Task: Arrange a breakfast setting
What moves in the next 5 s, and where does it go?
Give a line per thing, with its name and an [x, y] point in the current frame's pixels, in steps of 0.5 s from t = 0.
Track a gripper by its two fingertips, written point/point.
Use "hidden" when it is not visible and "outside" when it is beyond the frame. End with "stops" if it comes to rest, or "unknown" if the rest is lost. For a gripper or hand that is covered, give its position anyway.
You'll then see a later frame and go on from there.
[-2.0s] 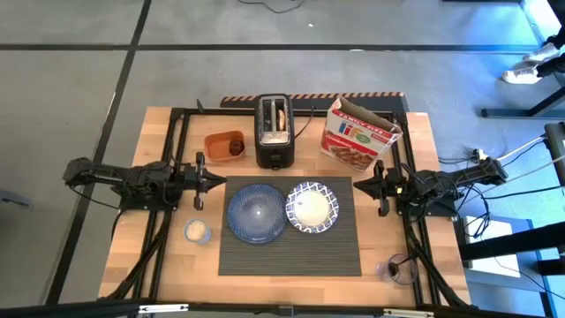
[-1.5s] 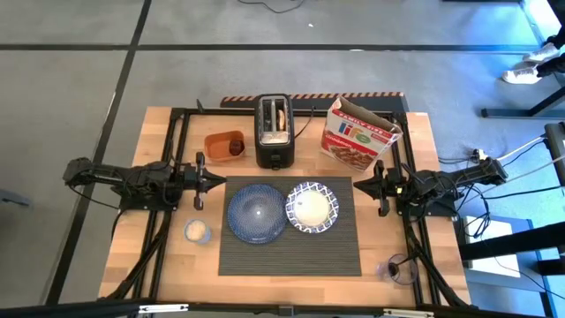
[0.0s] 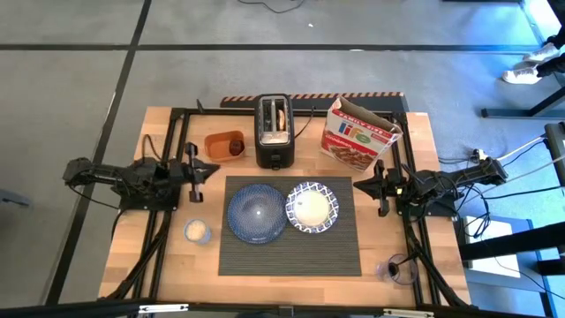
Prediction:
robot's left gripper: [220, 165]/[220, 166] [223, 130]/[223, 131] [248, 111]/[249, 112] [280, 109]/[283, 115] [313, 108]/[316, 122] [322, 109]/[325, 123] [319, 108]/[323, 125] [318, 107]/[324, 128] [325, 116]/[329, 135] [336, 128]/[337, 146] [338, 136]/[338, 143]
robot's right gripper: [354, 185]/[354, 185] [354, 182]/[354, 182] [355, 174]/[355, 174] stops

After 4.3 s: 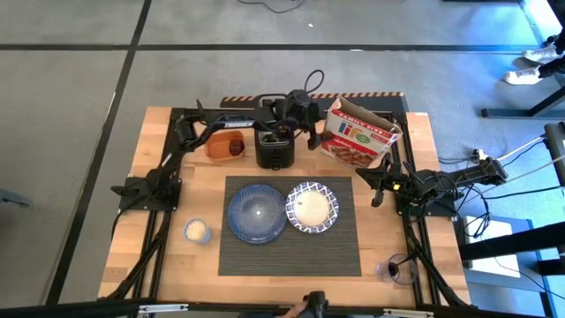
red and white cereal box: [358, 135] [361, 136] [364, 138] [365, 137] [363, 132] [357, 128] [352, 124] [354, 137] [356, 143] [357, 146] [356, 151]
robot's left gripper: [332, 121]/[334, 139] [337, 133]/[337, 147] [339, 142]/[339, 142] [337, 136]/[337, 136] [335, 130]/[335, 130] [330, 123]/[330, 123] [319, 121]/[319, 121] [323, 136]/[323, 136] [324, 142]/[324, 142] [324, 145]/[324, 145] [324, 148]/[324, 148]
robot's right gripper: [356, 171]/[356, 171] [356, 171]/[356, 171] [356, 171]/[356, 171] [355, 174]/[356, 169] [354, 181]/[357, 166] [354, 179]/[357, 166] [360, 161]/[368, 149] stops

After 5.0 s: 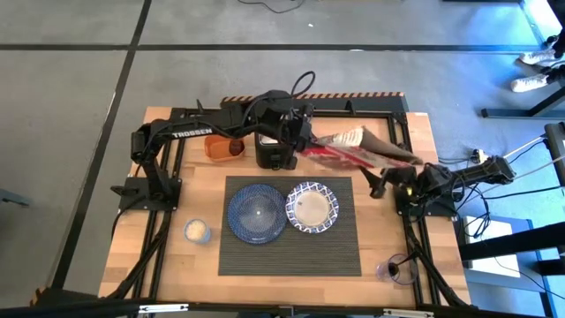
red and white cereal box: [356, 151] [358, 151] [357, 152] [350, 150] [350, 150] [350, 153] [348, 153] [345, 145] [340, 137] [323, 141] [308, 145]
robot's left gripper: [324, 148]/[324, 148] [327, 145]/[327, 145] [327, 138]/[326, 140] [307, 120]/[307, 134] [291, 123]/[291, 136] [274, 123]/[274, 137] [273, 142]/[272, 155] [269, 156]/[268, 168] [267, 149]/[268, 162] [269, 143]/[270, 161] [274, 148]/[273, 168]
robot's right gripper: [359, 168]/[367, 149] [353, 168]/[356, 156] [351, 161]/[352, 159] [351, 161]/[352, 158] [352, 160]/[353, 158] [352, 163]/[352, 161] [352, 161]/[353, 158] [345, 157]/[346, 154] [340, 150]/[340, 147] [332, 150]/[333, 148] [311, 153]/[311, 150]

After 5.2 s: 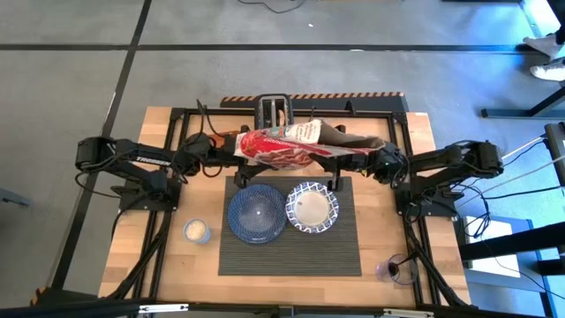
red and white cereal box: [304, 146] [301, 147] [301, 146] [298, 143] [295, 140] [297, 139] [292, 141] [279, 142] [271, 153] [267, 170] [267, 179]
robot's left gripper: [273, 147]/[271, 167] [272, 147]/[270, 164] [272, 149]/[270, 164] [264, 148]/[262, 162] [261, 147]/[260, 161] [263, 148]/[262, 162] [260, 149]/[259, 163] [242, 150]/[240, 163] [235, 159]/[233, 170] [230, 173]/[229, 182] [227, 178]/[226, 187]
robot's right gripper: [308, 153]/[309, 150] [306, 152]/[306, 150] [304, 157]/[304, 150] [307, 167]/[308, 149] [310, 157]/[310, 153] [310, 154]/[311, 154] [314, 152]/[314, 151] [340, 143]/[340, 143] [343, 145]/[343, 145] [352, 136]/[352, 136] [352, 136]/[352, 136]

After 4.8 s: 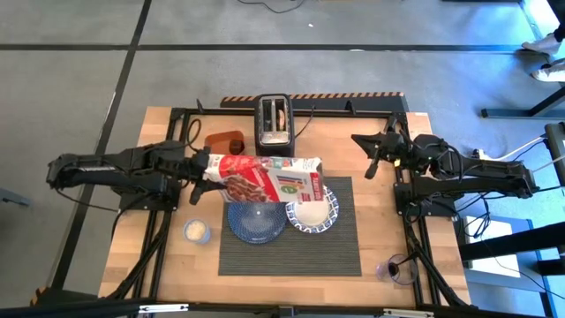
red and white cereal box: [265, 178] [269, 180] [271, 182] [277, 180] stops

